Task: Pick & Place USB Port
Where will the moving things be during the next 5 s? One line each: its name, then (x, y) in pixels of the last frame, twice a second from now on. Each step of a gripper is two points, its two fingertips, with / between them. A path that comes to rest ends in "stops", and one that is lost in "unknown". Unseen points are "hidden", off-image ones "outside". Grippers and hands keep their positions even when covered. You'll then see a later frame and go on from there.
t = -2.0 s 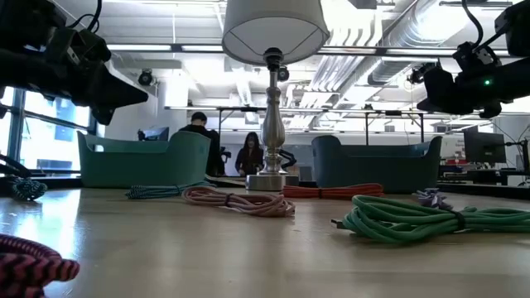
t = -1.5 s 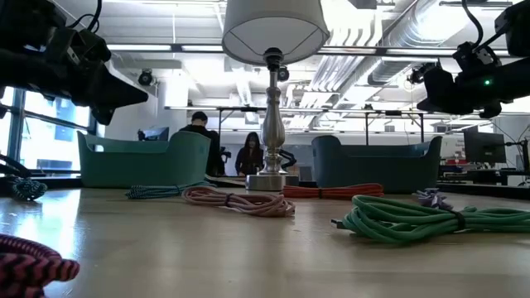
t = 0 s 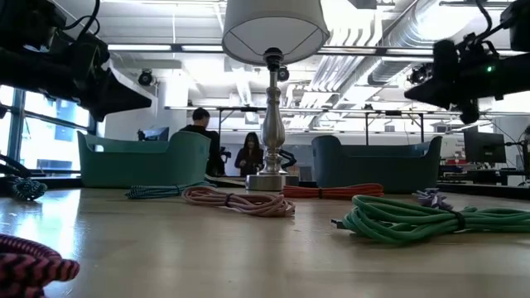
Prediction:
robot's left gripper: (149, 106)/(149, 106) (151, 96)/(151, 96) (152, 37)/(152, 37) (150, 21)/(150, 21) (146, 14)/(146, 14) outside outside outside outside outside outside
robot's right gripper: (405, 93)/(405, 94) (413, 3)/(413, 4) outside outside outside outside (375, 58)/(367, 72) (360, 132)/(354, 137) (348, 164)/(346, 166) (348, 184)/(345, 184) (344, 204)/(342, 202)

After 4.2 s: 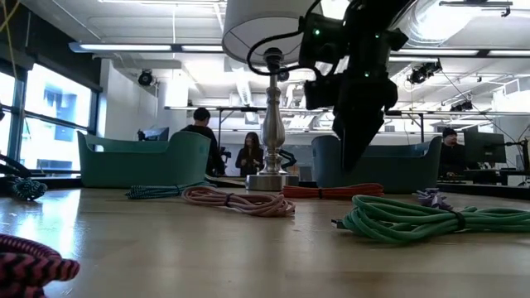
red coiled USB cable: (333, 191) (332, 191) (330, 191) (324, 182) (316, 151) hidden hidden hidden hidden hidden hidden
robot's right gripper: (345, 168)/(343, 171) (348, 194)/(345, 193) (342, 205)/(342, 204) (341, 202)/(341, 201) (325, 91)/(325, 91) outside outside outside outside outside outside

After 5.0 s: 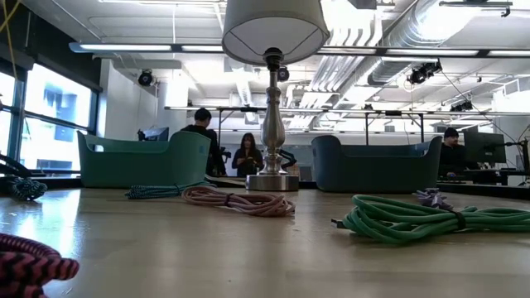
robot's left gripper: outside outside (141, 6)/(140, 7) (143, 56)/(142, 56) (150, 89)/(149, 89) (150, 102)/(142, 104) (121, 70)/(113, 69) (117, 25)/(102, 20) (75, 47)/(47, 38) (37, 84)/(1, 72) (58, 99)/(25, 90)

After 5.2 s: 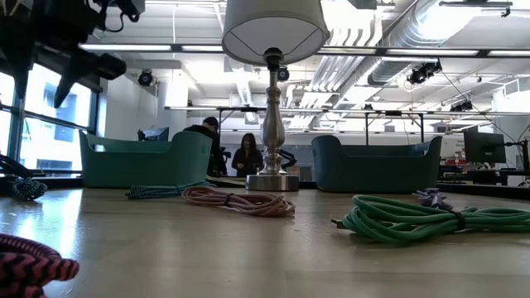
teal and black braided USB cable: (26, 189) (26, 189) (26, 189) (26, 189) (26, 189) (26, 189) (34, 169) (41, 150) hidden hidden hidden
robot's left gripper: (55, 104)/(22, 95) (27, 134)/outside (30, 154)/outside (59, 156)/(29, 152) (59, 155)/(29, 150) (40, 178)/(4, 175) (19, 200)/(14, 200) (76, 118)/(74, 118) outside outside outside

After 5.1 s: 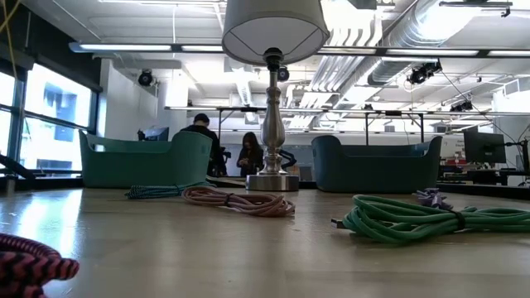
robot's right gripper: outside outside outside outside outside (391, 8)/(391, 8) (409, 47)/(409, 47) (405, 85)/(405, 85) (391, 103)/(391, 103) (383, 108)/(386, 106) (379, 72)/(375, 85)

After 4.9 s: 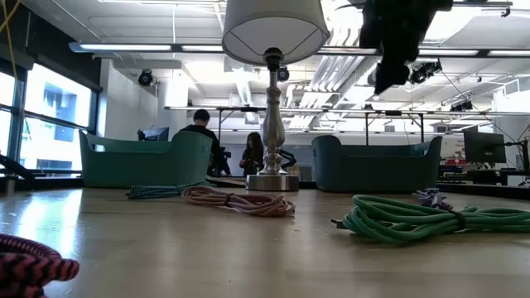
purple coiled USB cable: (432, 199) (432, 199) (432, 199) (432, 199) (432, 199) (433, 200) (438, 200) (435, 170) (373, 22) hidden hidden
robot's right gripper: (377, 83)/(375, 93) (401, 60)/(386, 72) (430, 87)/(404, 93) (443, 119)/(412, 124) (468, 168)/(432, 169) (451, 187)/(416, 184) (460, 213)/(431, 209) (423, 192)/(422, 192) (354, 11)/(354, 12) outside outside

